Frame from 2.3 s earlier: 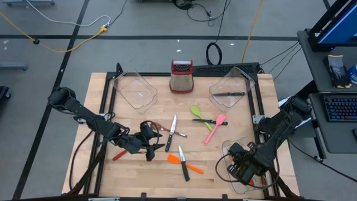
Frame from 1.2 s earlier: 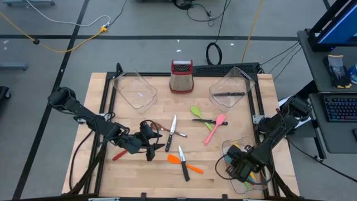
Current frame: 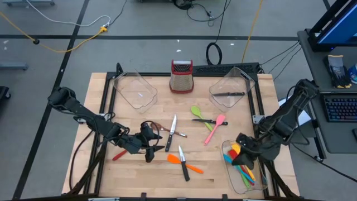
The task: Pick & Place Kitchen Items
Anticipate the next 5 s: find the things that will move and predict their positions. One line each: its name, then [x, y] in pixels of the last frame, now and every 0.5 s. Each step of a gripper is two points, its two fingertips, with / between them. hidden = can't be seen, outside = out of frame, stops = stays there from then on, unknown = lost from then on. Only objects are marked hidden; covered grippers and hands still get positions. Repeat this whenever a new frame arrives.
robot's left gripper: [163, 138]/[165, 147] [163, 141]/[165, 149] [145, 144]/[150, 150] [133, 139]/[138, 146] [132, 140]/[138, 146] [130, 142]/[137, 151] [128, 144]/[135, 150] [132, 143]/[135, 145] [135, 146]/[135, 146] [137, 147]/[137, 147] [136, 145]/[140, 148]
robot's right gripper: [233, 164]/[233, 163] [223, 153]/[223, 153] [217, 146]/[217, 146] [215, 143]/[215, 143] stops

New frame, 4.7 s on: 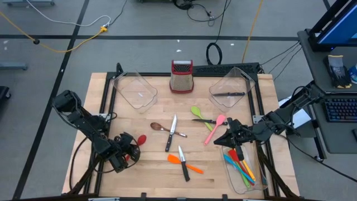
red silicone spoon: [134, 149] [134, 149] [138, 146] [140, 146] [140, 147] stops
robot's left gripper: [136, 147]/[137, 148] [137, 144]/[141, 147] [143, 140]/[144, 140] [143, 141]/[143, 141] [139, 144]/[142, 148] [131, 151]/[134, 155] [125, 158]/[128, 162] [124, 162]/[125, 165] [125, 161]/[128, 165] [128, 158]/[132, 164] [127, 156]/[132, 161]

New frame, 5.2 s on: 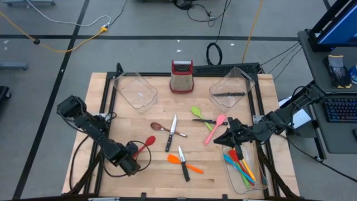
red silicone spoon: [141, 150] [141, 149] [142, 147] [143, 147] [156, 150] [177, 150] [187, 140] [189, 125] [189, 111] [178, 99] [153, 91]
robot's left gripper: [127, 155]/[132, 160] [131, 155]/[134, 158] [132, 157]/[133, 158] [134, 155]/[135, 156] [144, 161]/[144, 163] [168, 164]/[168, 166] [185, 155]/[185, 156] [187, 135]/[186, 137] [186, 136]/[186, 137] [174, 114]/[174, 115] [148, 106]/[149, 106]
robot's right gripper: [214, 141]/[214, 141] [214, 141]/[214, 141] [214, 141]/[214, 141] [214, 142]/[214, 142] [214, 141]/[214, 141] [213, 139]/[213, 139] [213, 139]/[213, 138] [205, 132]/[204, 127] [190, 131]/[189, 120] stops

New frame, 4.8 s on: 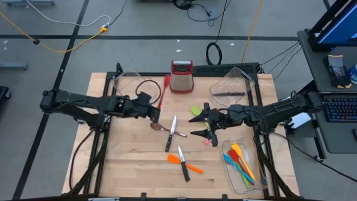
red silicone spoon: [163, 93] [137, 88] [133, 88] [134, 90] [134, 89] [136, 90] [138, 92] [140, 93] stops
robot's left gripper: [160, 109]/[161, 109] [137, 103]/[139, 103] [135, 101]/[137, 101] [138, 102]/[139, 101] [136, 98]/[138, 97] [137, 100]/[139, 99] [139, 102]/[141, 101] [137, 102]/[141, 100] [138, 99]/[143, 97] [144, 87]/[148, 86] [156, 111]/[160, 112]

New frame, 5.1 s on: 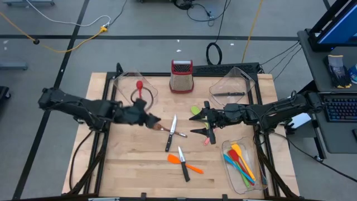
long knife with riveted black handle: [171, 133] [171, 133] [171, 133] [171, 133] [171, 133] [172, 134] [172, 134] [173, 133] [173, 133] [173, 131] [169, 119]
robot's left gripper: [158, 117]/[161, 118] [159, 134]/[164, 134] [157, 139]/[163, 138] [167, 141]/[172, 142] [167, 136]/[172, 138] [166, 137]/[171, 139] [168, 138]/[173, 140] [169, 137]/[174, 139] [165, 140]/[170, 142] [166, 140]/[168, 141] [165, 128]/[167, 129]

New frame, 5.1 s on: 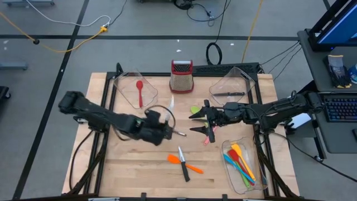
long knife with riveted black handle: [168, 116] [175, 111] [183, 106] [188, 104] [192, 104] [195, 104] [197, 103] [197, 101] [195, 96] [195, 84] [200, 71]
robot's left gripper: [166, 124]/[168, 125] [175, 114]/[177, 115] [183, 112]/[183, 115] [188, 112]/[189, 115] [190, 111]/[190, 114] [196, 112]/[196, 115] [196, 113]/[196, 116] [195, 114]/[196, 117] [188, 104]/[190, 114] [168, 91]/[173, 99] [166, 84]/[169, 88]
robot's right gripper: [190, 128]/[189, 118] [190, 129]/[188, 119] [190, 128]/[187, 117] [187, 124]/[184, 111] [187, 124]/[183, 111] [188, 124]/[184, 111] [187, 122]/[184, 113] [186, 120]/[185, 116] [185, 114]/[185, 111] [185, 92]/[186, 90] [195, 79]/[197, 77]

